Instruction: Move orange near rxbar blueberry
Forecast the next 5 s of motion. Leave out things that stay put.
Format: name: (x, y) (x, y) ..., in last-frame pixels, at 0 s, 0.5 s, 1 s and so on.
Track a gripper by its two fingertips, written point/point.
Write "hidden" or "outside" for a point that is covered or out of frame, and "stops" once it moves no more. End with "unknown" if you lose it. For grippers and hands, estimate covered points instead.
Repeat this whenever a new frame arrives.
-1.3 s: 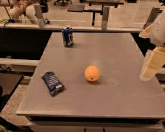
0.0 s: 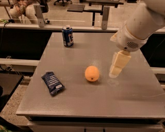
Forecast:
orange: (92, 73) (92, 73) (92, 73) (92, 73) (92, 73) (87, 70) (80, 69) (71, 69) (66, 71) (66, 72) (67, 73)
robot gripper: (112, 76)/(111, 39) (104, 80)/(103, 45) (98, 83)/(96, 52) (93, 85)/(90, 59) (89, 83)/(87, 67) (85, 79)/(83, 64) (78, 78)/(75, 63) (69, 78)/(66, 63) (65, 81)/(62, 66) (64, 82)/(61, 67) (65, 83)/(62, 67)

